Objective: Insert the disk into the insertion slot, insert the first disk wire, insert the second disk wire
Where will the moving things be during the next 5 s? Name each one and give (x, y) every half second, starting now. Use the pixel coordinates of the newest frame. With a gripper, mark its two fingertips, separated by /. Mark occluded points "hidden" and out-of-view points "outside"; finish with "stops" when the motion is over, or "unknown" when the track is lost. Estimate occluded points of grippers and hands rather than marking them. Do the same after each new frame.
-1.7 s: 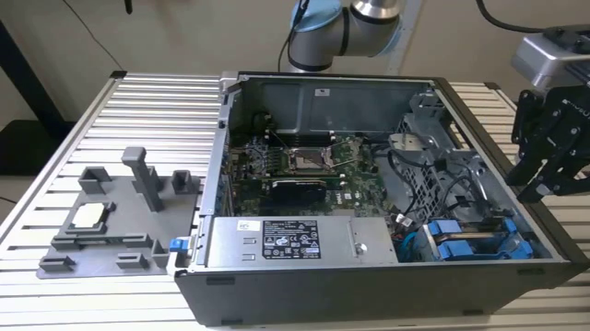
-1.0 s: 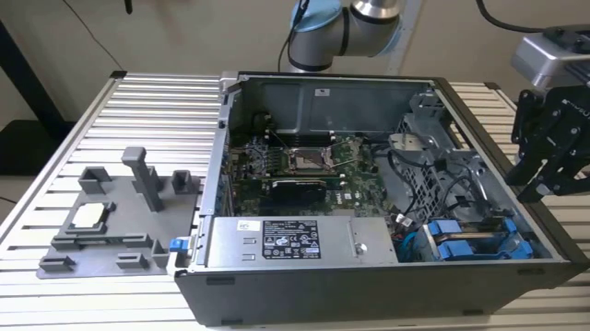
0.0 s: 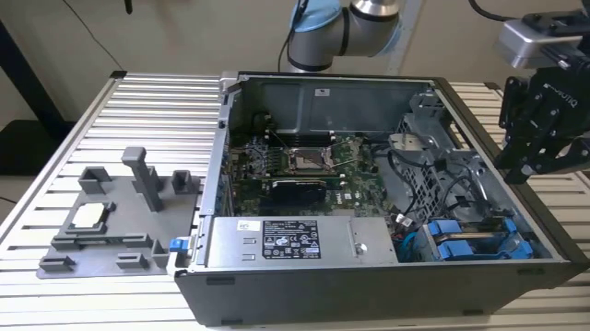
gripper: (503, 166)/(513, 180) (493, 153)/(503, 166) (486, 145)/(496, 157) (480, 145)/(489, 157) (465, 146)/(473, 158) (450, 147)/(458, 160) (435, 149)/(442, 162) (423, 150)/(430, 163) (424, 155)/(432, 168) (429, 157)/(438, 170) (431, 159)/(441, 171)

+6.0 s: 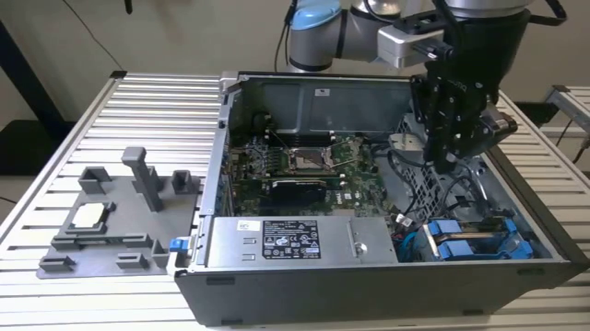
black disk cable: (433, 171) (433, 171) (433, 171) (433, 172) (436, 177) (438, 183) (441, 188) stops
gripper: (433, 160)/(445, 171) (434, 163)/(447, 173) (437, 167)/(444, 172) (439, 168)/(442, 171) (440, 171)/(443, 174) (446, 181)/(449, 183) (452, 189)/(455, 192) (454, 189)/(457, 192) (449, 182)/(453, 185) stops

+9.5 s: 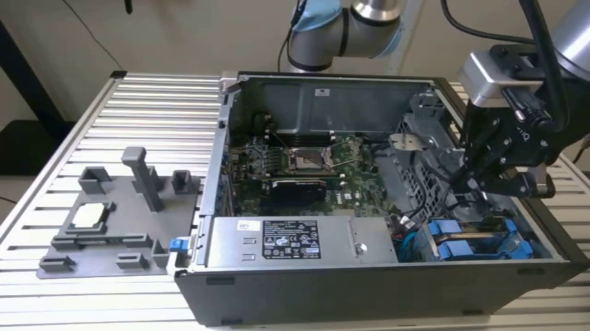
gripper: (458, 184)/(460, 188) (463, 191)/(465, 195) (468, 196)/(470, 201) (473, 202)/(474, 206) (477, 206)/(479, 210) (478, 210)/(480, 214) (477, 213)/(479, 217) (477, 214)/(479, 218) (477, 215)/(478, 219) stops

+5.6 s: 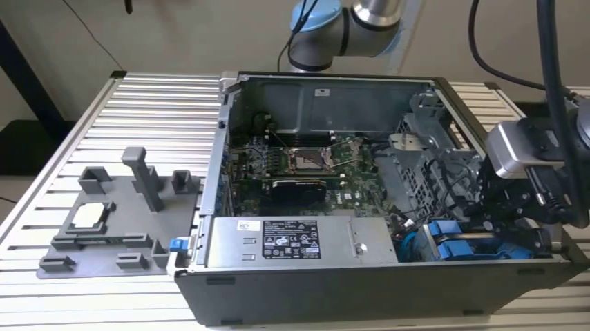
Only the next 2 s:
gripper: (473, 215)/(477, 225) (475, 212)/(479, 223) (479, 208)/(483, 218) (486, 199)/(490, 209) (493, 191)/(497, 202)

